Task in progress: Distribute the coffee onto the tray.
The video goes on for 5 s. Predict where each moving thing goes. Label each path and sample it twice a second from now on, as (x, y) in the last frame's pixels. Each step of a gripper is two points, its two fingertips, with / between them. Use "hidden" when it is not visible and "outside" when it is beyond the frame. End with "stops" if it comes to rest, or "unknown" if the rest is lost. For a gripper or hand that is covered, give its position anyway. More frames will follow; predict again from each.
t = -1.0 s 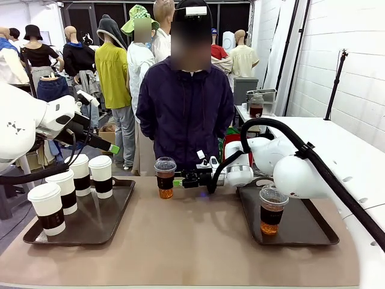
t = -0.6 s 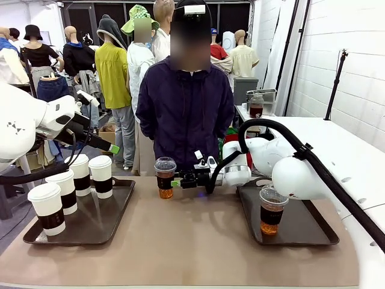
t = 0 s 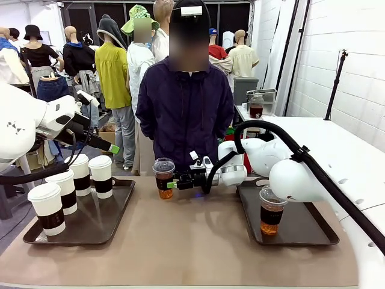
clear cup of iced coffee: (165, 178) (165, 178) (165, 178) (166, 174) (171, 164) (199, 157) (213, 156) (224, 156) (235, 155) (249, 162) (254, 169)
robot's right gripper: (167, 178)/(168, 185) (162, 179)/(162, 186) (159, 180)/(159, 186) (159, 180)/(159, 185) (166, 167)/(168, 172) (194, 159)/(197, 164) (205, 161)/(208, 165) (207, 161)/(210, 166) (229, 158)/(230, 163) (242, 164)/(244, 170) (248, 172)/(250, 177)

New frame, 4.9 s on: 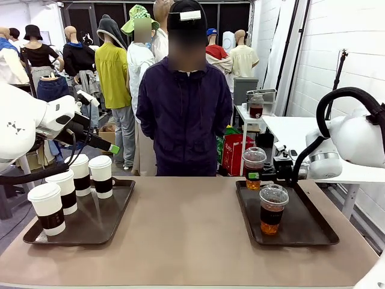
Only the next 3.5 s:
clear cup of iced coffee: (254, 168) (255, 174) (254, 180) stops
robot's right gripper: (247, 170)/(249, 176) (248, 176)/(250, 181) (247, 181)/(250, 188) (248, 181)/(250, 188) (249, 181)/(251, 188) (256, 181)/(258, 188) (268, 185)/(270, 192) (269, 186)/(270, 193)

